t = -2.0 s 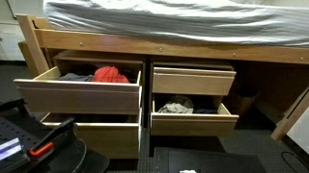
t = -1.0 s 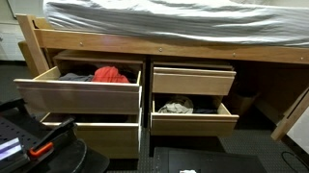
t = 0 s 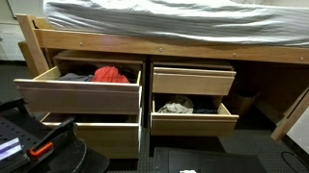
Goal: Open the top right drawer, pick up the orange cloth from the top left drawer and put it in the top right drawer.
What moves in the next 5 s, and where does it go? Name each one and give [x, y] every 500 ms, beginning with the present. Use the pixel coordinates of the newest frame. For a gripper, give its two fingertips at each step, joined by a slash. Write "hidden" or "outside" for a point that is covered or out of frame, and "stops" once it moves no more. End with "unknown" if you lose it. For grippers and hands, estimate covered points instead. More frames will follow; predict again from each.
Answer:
gripper: outside outside outside outside [141, 48]/[131, 39] [141, 58]/[132, 48] [152, 68]/[146, 55] [157, 66]/[152, 55] [157, 63]/[152, 52] [161, 65]/[158, 54] [163, 67]/[160, 56]

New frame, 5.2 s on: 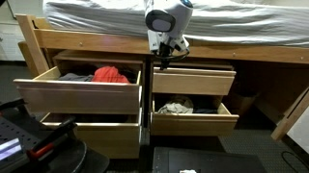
gripper: [162, 70]/[160, 59] [160, 77]/[158, 67] [161, 75]/[160, 64] [161, 77]/[160, 66] [160, 80]/[160, 70] [165, 78]/[164, 68] [165, 77]/[164, 67] [164, 75]/[163, 64] [164, 77]/[163, 67] stops

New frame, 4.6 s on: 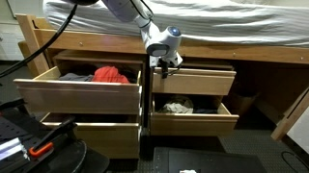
wooden drawer: [193, 80] [193, 80] [193, 80] [193, 80] [193, 80] [193, 80] [193, 80] [193, 80] [194, 82] [195, 84] [197, 87]
gripper: [163, 78]/[163, 68] [163, 78]/[163, 69] [164, 81]/[166, 72] [167, 81]/[168, 72] [172, 74]/[172, 64] [170, 75]/[170, 65] [167, 78]/[167, 68] [166, 78]/[166, 68] [165, 79]/[165, 69] [168, 81]/[170, 72] [172, 88]/[175, 80]

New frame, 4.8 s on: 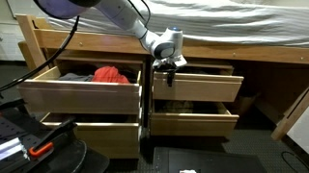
wooden drawer: [196, 86] [199, 89] [201, 93] stops
gripper: [171, 86]/[173, 78] [179, 85]/[183, 78] [181, 75]/[185, 72] [182, 73]/[185, 69] [182, 73]/[186, 69] [192, 56]/[196, 48] [191, 55]/[194, 47] [183, 42]/[182, 35] [175, 33]/[171, 26] [168, 37]/[164, 30] [156, 39]/[149, 33]

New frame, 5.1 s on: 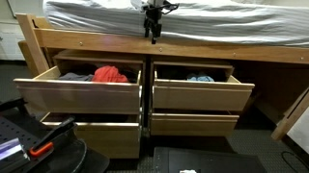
gripper: [154, 44]/[147, 38] [153, 47]/[146, 41] [126, 61]/[119, 55] [129, 61]/[123, 55] [117, 65]/[109, 59] [118, 66]/[111, 60] [114, 77]/[105, 72] [115, 77]/[106, 72] [113, 78]/[104, 74] [113, 79]/[104, 75] [112, 81]/[106, 78]

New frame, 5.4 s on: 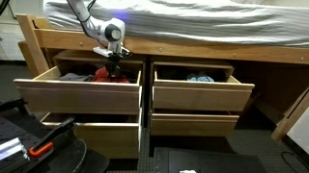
orange cloth: [110, 77] [111, 76] [117, 75] [127, 69] [141, 56] [166, 50] [186, 45] [191, 43] [194, 52] [184, 62] [179, 67]
gripper: [113, 80]/[110, 79] [117, 77]/[117, 77] [124, 64]/[124, 64] [130, 50]/[130, 50] [147, 22]/[147, 22] outside outside outside [201, 14]/[201, 14] [188, 35]/[187, 35] [181, 48]/[180, 47]

